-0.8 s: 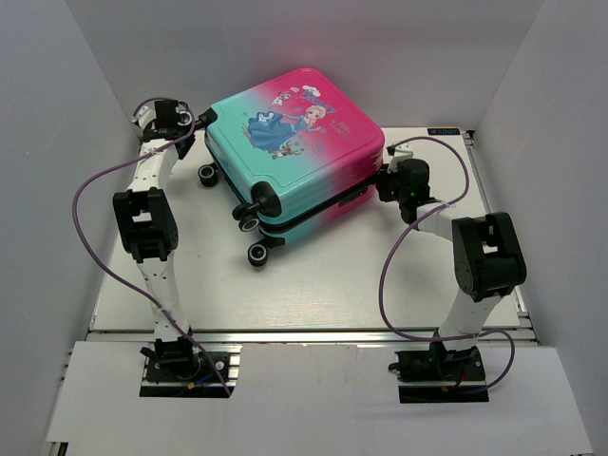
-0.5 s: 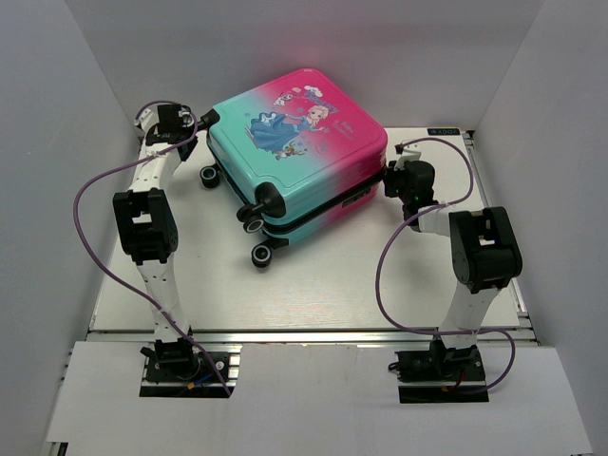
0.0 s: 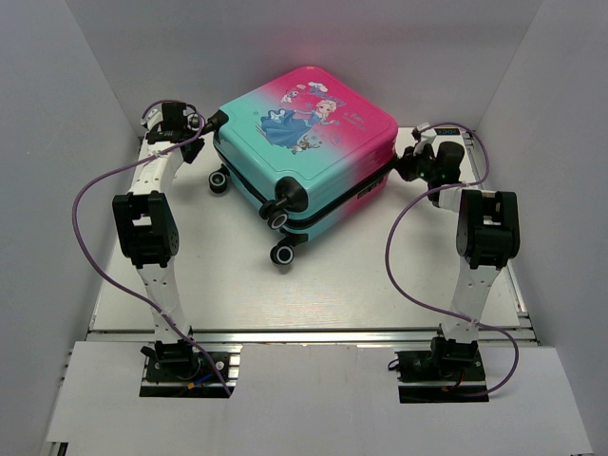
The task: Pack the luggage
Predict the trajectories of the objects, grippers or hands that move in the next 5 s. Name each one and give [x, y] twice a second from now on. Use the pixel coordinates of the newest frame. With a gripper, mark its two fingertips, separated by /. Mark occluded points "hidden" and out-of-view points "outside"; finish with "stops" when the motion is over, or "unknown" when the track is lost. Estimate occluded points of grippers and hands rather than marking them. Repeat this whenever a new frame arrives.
pink and turquoise suitcase: [302, 157] [293, 159] [290, 160] [295, 179] [300, 183] [300, 183] [299, 183] [299, 183] [301, 174] [301, 160] [298, 156]
robot's left gripper: [196, 155]/[200, 149] [194, 148]/[198, 142] [206, 146]/[211, 139] [236, 141]/[245, 135] [218, 152]/[241, 139] [197, 155]/[225, 134] [186, 207]/[202, 177] [200, 204]/[211, 177] [206, 189]/[213, 171] [210, 176]/[217, 158] [204, 173]/[211, 155]
robot's right gripper: [392, 161]/[394, 161] [373, 151]/[374, 150] [364, 161]/[365, 160] [364, 214]/[366, 213] [370, 220]/[372, 219] [370, 219]/[371, 218] [370, 219]/[371, 218] [370, 219]/[372, 218] [377, 210]/[378, 209] [383, 173]/[385, 172] [386, 142]/[388, 142]

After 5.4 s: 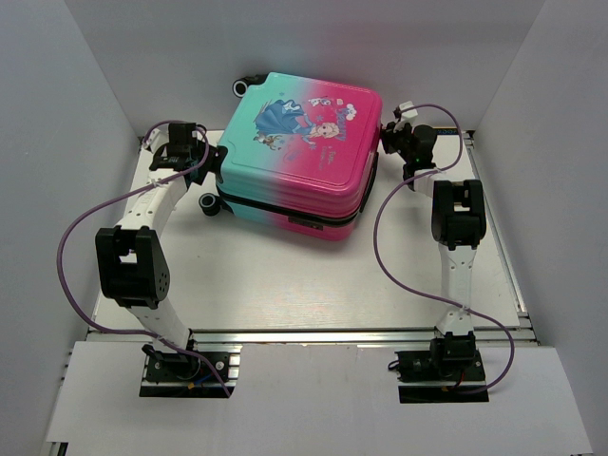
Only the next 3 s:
pink and turquoise suitcase: [295, 156] [283, 172] [283, 175] [281, 171] [279, 171] [277, 188] [276, 202]
robot's left gripper: [201, 173]/[209, 155] [182, 155]/[192, 141] [187, 141]/[198, 129] [186, 138]/[198, 127] [184, 136]/[196, 125] [180, 153]/[192, 143] [165, 168]/[190, 149]
robot's right gripper: [381, 130]/[383, 130] [374, 175]/[376, 174] [379, 185]/[380, 184] [371, 172]/[373, 171] [365, 173]/[366, 172] [369, 203]/[373, 200] [387, 171]/[419, 167]

